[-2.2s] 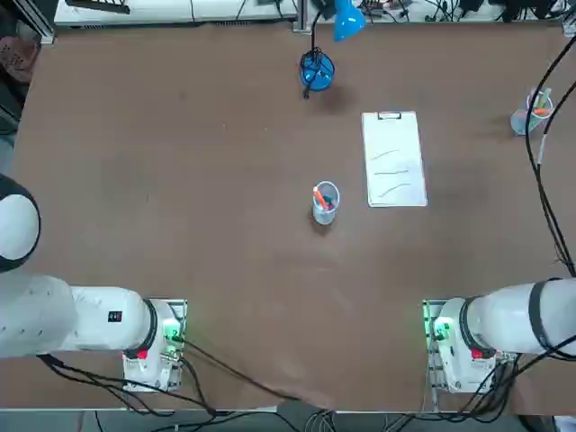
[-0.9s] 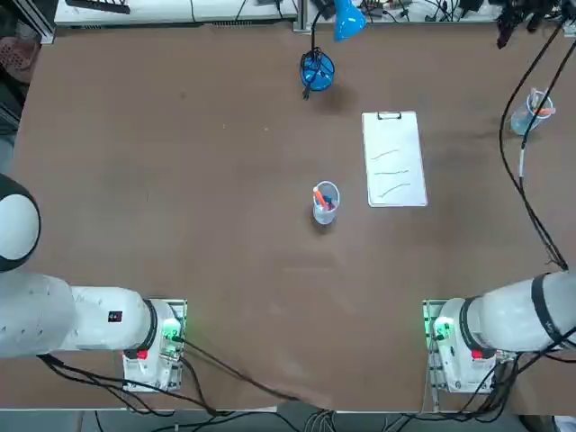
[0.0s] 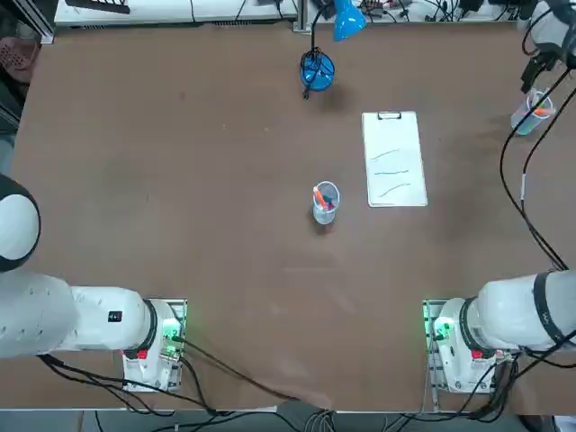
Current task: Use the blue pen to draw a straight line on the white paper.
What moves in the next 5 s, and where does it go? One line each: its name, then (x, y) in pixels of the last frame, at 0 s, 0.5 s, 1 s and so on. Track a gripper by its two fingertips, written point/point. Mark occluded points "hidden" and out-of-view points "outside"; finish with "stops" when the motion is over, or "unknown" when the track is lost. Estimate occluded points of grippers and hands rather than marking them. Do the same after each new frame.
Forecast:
blue pen: (533, 110) (533, 110) (533, 110) (533, 110) (533, 110) (533, 110) (533, 110) (533, 110) (534, 112) (544, 95) (493, 89)
right gripper: (524, 92)/(545, 79) (527, 103)/(548, 97) (526, 110)/(546, 108) (526, 113)/(546, 109) (527, 115)/(545, 109) (526, 114)/(542, 107) (526, 112)/(539, 106) (527, 111)/(536, 106) (530, 108)/(536, 105) (544, 85)/(550, 85) (492, 78)/(499, 79)

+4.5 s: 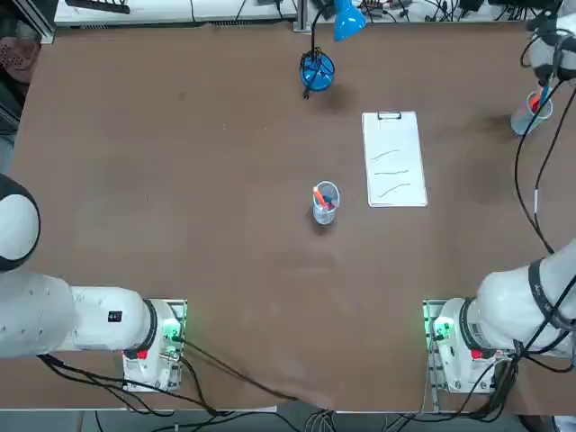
blue pen: (544, 95) (493, 89) (441, 84) (399, 84) (387, 99) (393, 108) (397, 113) (396, 118) (393, 123) (382, 128) (378, 130)
right gripper: (544, 85)/(550, 85) (492, 78)/(499, 79) (441, 72)/(448, 72) (399, 72)/(406, 72) (384, 89)/(392, 89) (389, 100)/(397, 99) (393, 105)/(400, 105) (392, 110)/(400, 110) (389, 115)/(396, 115) (379, 119)/(386, 119) (375, 121)/(382, 120)

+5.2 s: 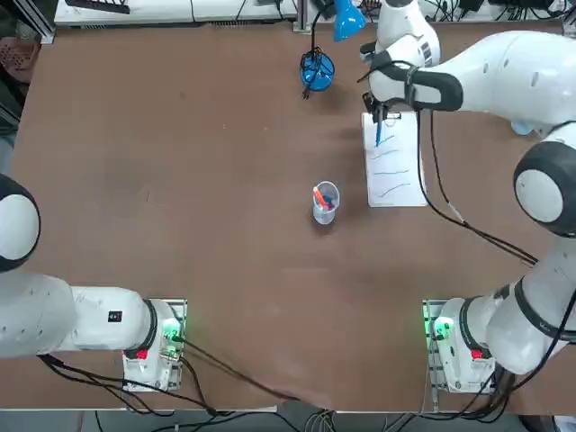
blue pen: (379, 129) (401, 114) (438, 100) (472, 90) (503, 85) (535, 80) (546, 81) (551, 84) (550, 92) (547, 98) (542, 101)
right gripper: (375, 121)/(383, 120) (399, 105)/(407, 104) (436, 89)/(445, 87) (472, 79)/(479, 76) (504, 74)/(511, 73) (536, 69)/(542, 69) (548, 69)/(554, 71) (553, 72)/(559, 74) (553, 80)/(558, 82) (551, 86)/(556, 88) (548, 80)/(553, 82)

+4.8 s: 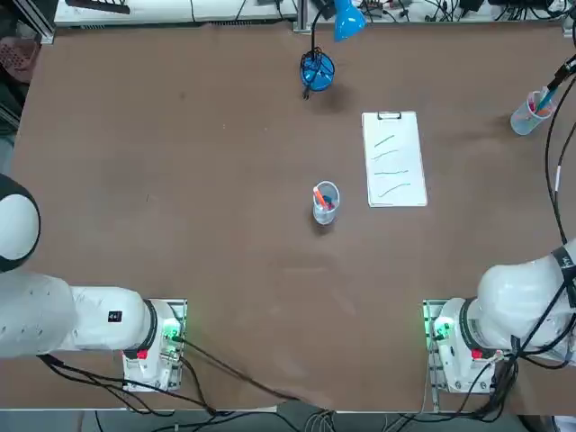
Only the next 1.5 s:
blue pen: (545, 100) (540, 103) (534, 105) (529, 107)
right gripper: (549, 87)/(554, 90) (547, 72)/(552, 74) (544, 57)/(550, 57) (543, 46)/(548, 45)

